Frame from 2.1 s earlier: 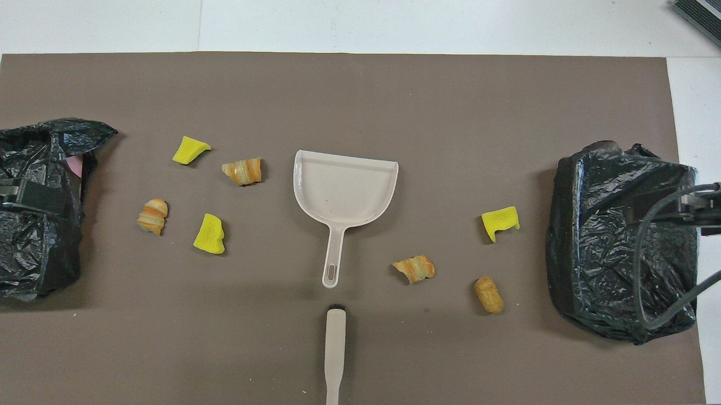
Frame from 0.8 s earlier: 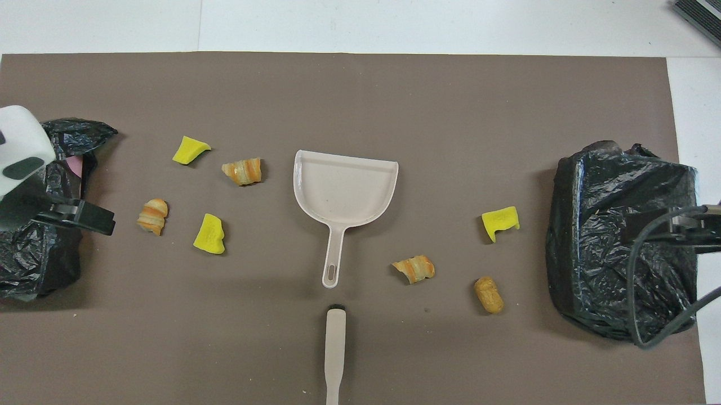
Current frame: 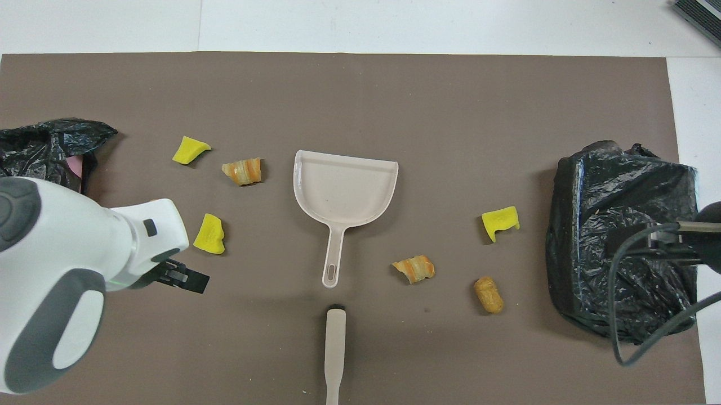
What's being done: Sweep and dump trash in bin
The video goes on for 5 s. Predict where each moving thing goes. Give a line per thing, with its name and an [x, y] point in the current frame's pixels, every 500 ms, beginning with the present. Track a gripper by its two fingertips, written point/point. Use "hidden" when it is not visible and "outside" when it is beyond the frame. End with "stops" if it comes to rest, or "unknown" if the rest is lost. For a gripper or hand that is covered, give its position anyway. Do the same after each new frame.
beige dustpan: [344, 199] [344, 199] [344, 199] [344, 199] [344, 199] [345, 199] [348, 196] [373, 185] [382, 198] stops
beige hand brush: [335, 362] [335, 362] [335, 362] [335, 362] [335, 362] [335, 362] [333, 361] [291, 330] [188, 271] [134, 258] [157, 251]
small striped croissant: hidden [153, 216] [153, 216] [153, 216] [153, 216] [153, 216] [153, 216] [153, 216] [153, 216] [153, 216] [182, 209]
robot's left gripper: [248, 312]/[205, 291] [322, 368]/[278, 352] outside/[311, 401] outside outside outside/[319, 404] [320, 387]/[308, 387] [269, 326]/[257, 329] [194, 287]/[181, 291] [128, 285]/[115, 289] [168, 277]/[156, 282]
robot's right gripper: [603, 218]/[541, 213] [459, 211]/[408, 202] [386, 234]/[341, 227] [362, 238]/[321, 231] [355, 242]/[327, 237] [346, 236]/[333, 233] [394, 214]/[379, 215] [420, 213]/[409, 222] [426, 198]/[423, 211] [424, 192]/[424, 205] [423, 192]/[424, 205]

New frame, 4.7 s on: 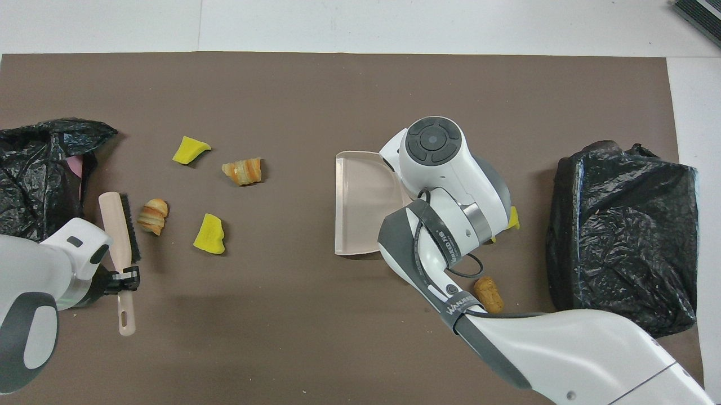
beige hand brush: [121, 258] [181, 248] [241, 240] [297, 242] [337, 240] [329, 227] [260, 202] [164, 172] [146, 170] [209, 197] [284, 228]
yellow sponge piece: [190, 150] [190, 150] [190, 150] [190, 150] [190, 150] [190, 150] [190, 150] [190, 150] [190, 150] [241, 167] [307, 198]
yellow sponge piece: [210, 234] [232, 229] [261, 225] [315, 223] [349, 219] [350, 215] [332, 213] [327, 214] [327, 214] [327, 214] [334, 216]
small striped croissant: [243, 171] [246, 169] [251, 167] [257, 163] [257, 163] [257, 163] [257, 163] [257, 163] [257, 163] [282, 169] [315, 180]
small striped croissant: [153, 216] [200, 204] [250, 194] [305, 189] [342, 186] [355, 184] stops
robot's left gripper: [136, 288]/[123, 292] [197, 269]/[186, 273] [257, 262]/[246, 265] [308, 261]/[297, 264] [359, 267]/[348, 269] [341, 249]/[330, 252] [262, 220]/[251, 222] [162, 199]/[150, 198] [173, 211]/[161, 209] [238, 236]/[228, 234] [297, 262]/[287, 260]

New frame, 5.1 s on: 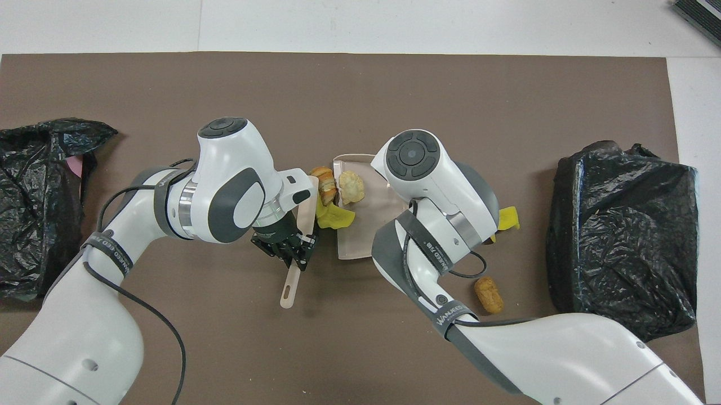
beige dustpan: [383, 204] [384, 205] [384, 205] [414, 196] [513, 195] [594, 215] [636, 225] [669, 232] [703, 238] [702, 237] [694, 235]
beige hand brush: [302, 236] [357, 250] [331, 241] [306, 264] [325, 330] [332, 345] stops
yellow sponge piece: [323, 207] [381, 208] [374, 207] [402, 198] [498, 198] [576, 219] [596, 239] [602, 258] [608, 277] hidden [609, 279]
yellow sponge piece: [337, 217] [395, 207] [398, 205] [426, 198] [529, 205] [610, 228] hidden hidden hidden hidden hidden
small striped croissant: [323, 183] [359, 178] [358, 179] [389, 168] [487, 160] [566, 177] [585, 194] [589, 208] [593, 223] stops
small striped croissant: [350, 187] [378, 180] [383, 179] [417, 170] [522, 164] [603, 182] [619, 201] [619, 219] [620, 237] stops
robot's left gripper: [311, 267]/[300, 266] [365, 280]/[355, 280] [341, 268]/[330, 270] [306, 297]/[294, 299] [338, 355]/[326, 358] [342, 370]/[328, 373] [347, 338]/[305, 350] [297, 257]/[254, 272] [235, 204]/[191, 211] [184, 167]/[136, 175] [107, 160]/[51, 162]
robot's right gripper: [426, 192]/[428, 205] [428, 192]/[429, 205] [428, 192]/[429, 205] [473, 185]/[473, 199] [584, 187]/[583, 205] outside outside outside outside outside outside

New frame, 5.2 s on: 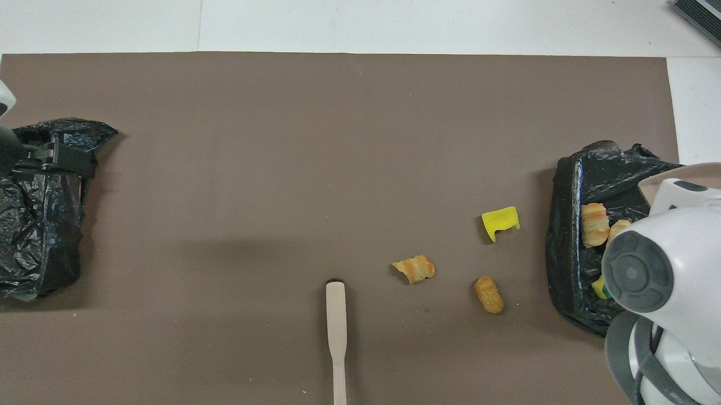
beige dustpan: [689, 234] [668, 207] [592, 185] [530, 173] [450, 143] [374, 131] [337, 150] [330, 163] stops
robot's left gripper: [86, 170]/[27, 173] [60, 200]/outside [66, 205]/[3, 207] [68, 208]/[3, 209] [69, 209]/[4, 210] [70, 210]/[5, 210] [73, 212]/[9, 212] [78, 212]/[14, 212] [118, 203]/[59, 200] [194, 193]/[142, 188] [267, 194]/[221, 191]
robot's right gripper: outside outside [663, 183]/[659, 202] [521, 186]/[508, 198] [416, 177]/[400, 178] [345, 190]/[331, 188] [332, 196]/[319, 194] [347, 194]/[323, 192] [382, 193]/[335, 190] [375, 283]/[324, 289] [366, 357]/[322, 362]

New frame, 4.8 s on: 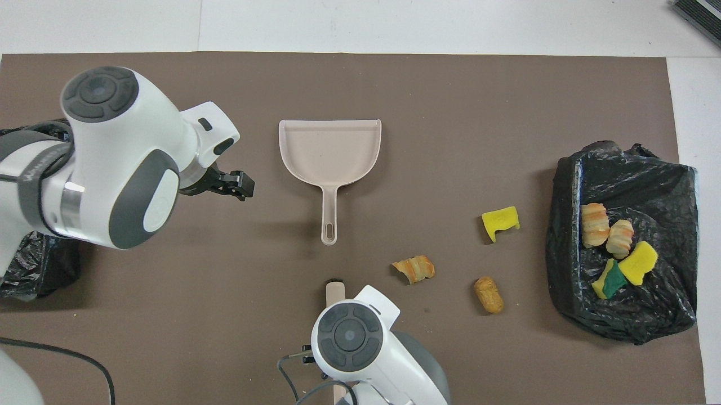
beige dustpan: [330, 164] [330, 164] [330, 164] [324, 159] [303, 142] [284, 130] [244, 153] [229, 171] [283, 263] [316, 269] [321, 269]
beige hand brush: [337, 345] [337, 345] [337, 345] [338, 345] [343, 342] [401, 319] hidden hidden [468, 309] [424, 298] [374, 300]
small striped croissant: [415, 269] [415, 269] [415, 269] [415, 269] [415, 269] [415, 269] [415, 269] [415, 269] [408, 268] [380, 265] [337, 252]
brown fried nugget: [489, 295] [489, 295] [489, 295] [489, 295] [489, 295] [489, 295] [489, 295] [489, 295] [451, 282] [408, 274] [346, 286]
robot's left gripper: [246, 193]/[199, 189] [304, 196]/[260, 196] [346, 209]/[304, 212] [332, 210]/[318, 211] [305, 188]/[290, 188] [249, 184]/[234, 180] [176, 203]/[166, 192] [170, 247]/[165, 232] [220, 283]/[218, 267] [255, 287]/[253, 272] [259, 287]/[256, 272]
robot's right gripper: [369, 350]/[323, 356] [368, 355]/[327, 359] [354, 370]/[318, 372] [347, 381]/[324, 383] [347, 379]/[335, 380] [451, 344]/[437, 343] [512, 340]/[498, 338] [515, 359]/[502, 357] [473, 336]/[461, 334] [427, 330]/[415, 329] [379, 333]/[368, 334]

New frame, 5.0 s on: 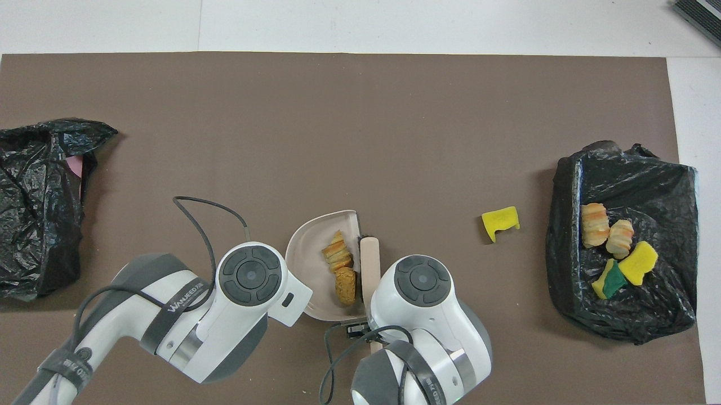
beige dustpan: [321, 269] [323, 266] [325, 258] [321, 253] [322, 255] [330, 266] [335, 269] [327, 254] [303, 221] [239, 190] [206, 177]
beige hand brush: [373, 300] [416, 279] hidden hidden [539, 252] [442, 284] [391, 296] [391, 288] [394, 287] [382, 303] [376, 313]
yellow sponge piece: [500, 222] [500, 222] hidden [500, 222] [500, 222] [410, 254] [370, 281] [359, 272] [331, 245] [266, 219] [234, 207]
small striped croissant: [337, 252] [339, 250] [342, 243] [337, 239] [339, 240] [347, 250] [350, 253] [341, 239] [319, 205] [257, 176] [226, 163]
brown fried nugget: [346, 286] [366, 275] [394, 262] [397, 261] [397, 261] [388, 264] [343, 292] [333, 279] [308, 248] [241, 220] [207, 209]
robot's left gripper: [259, 287]/[256, 272] [260, 282]/[258, 267] [264, 275]/[261, 260] [260, 273]/[258, 259] [262, 275]/[259, 261] [272, 284]/[270, 270] [276, 287]/[273, 273] [260, 265]/[258, 251] [234, 231]/[232, 217] [172, 199]/[171, 184] [75, 185]/[77, 168]
robot's right gripper: [380, 333]/[368, 335] [423, 312]/[411, 313] [517, 286]/[504, 288] [568, 268]/[555, 270] [537, 283]/[525, 285] [455, 313]/[444, 317] [399, 328]/[388, 330] [406, 315]/[395, 317] [405, 317]/[394, 319] [389, 332]/[377, 332] [376, 376]/[364, 377]

